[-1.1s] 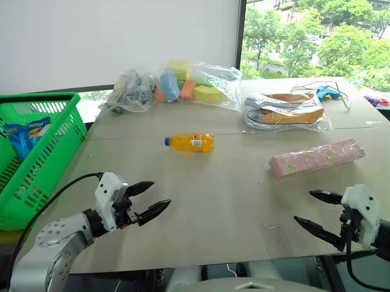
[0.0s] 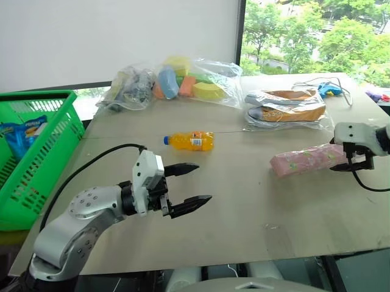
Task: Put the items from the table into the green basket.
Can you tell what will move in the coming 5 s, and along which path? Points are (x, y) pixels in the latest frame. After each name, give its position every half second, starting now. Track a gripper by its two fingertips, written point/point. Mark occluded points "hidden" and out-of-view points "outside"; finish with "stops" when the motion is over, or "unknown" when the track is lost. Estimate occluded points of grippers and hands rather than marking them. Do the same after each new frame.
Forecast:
pink wrapped box: (317, 158) (316, 156) (315, 153) (271, 136) (200, 114) (196, 126) (93, 75) (28, 83) (11, 116) (7, 137) (7, 160)
left gripper: (199, 167)/(212, 196) (201, 166)/(214, 197) (204, 164)/(216, 196) (201, 148)/(217, 171) (198, 123)/(218, 133) (202, 123)/(219, 127) (102, 76)/(112, 75) (26, 74)/(34, 70) (5, 95)/(12, 92) outside outside
right gripper: (328, 145)/(330, 169) (324, 142)/(326, 161) (319, 141)/(320, 154) (280, 137)/(279, 148) (218, 135)/(216, 144) (214, 141)/(211, 149) (213, 99)/(199, 120) (203, 97)/(190, 123) (201, 103)/(191, 133) (200, 101)/(191, 131) (200, 99)/(191, 129)

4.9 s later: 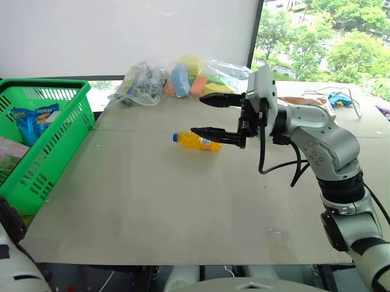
pink wrapped box: (7, 157) (4, 173) (1, 178) hidden hidden hidden (15, 160) hidden hidden (3, 182) (3, 182)
orange juice bottle: (198, 141) (195, 142) (188, 142) (174, 144) (138, 132) (69, 108) (18, 86) (9, 101) hidden hidden hidden
left gripper: outside (140, 106)/(160, 123) (188, 122)/(194, 142) (181, 131)/(187, 149) (144, 118)/(153, 133) (72, 93)/(81, 102) (18, 72)/(28, 75) (12, 86)/(21, 89) (54, 107)/(71, 115) (135, 135)/(154, 147) (171, 149)/(191, 164)
right gripper: (199, 99)/(190, 129) (207, 99)/(197, 128) (250, 126)/(240, 150) (254, 128)/(244, 152) (233, 121)/(223, 147) (189, 105)/(180, 135) (158, 91)/(148, 123) (158, 91)/(148, 123) (191, 106)/(180, 132) (245, 128)/(232, 146) (274, 142)/(258, 156)

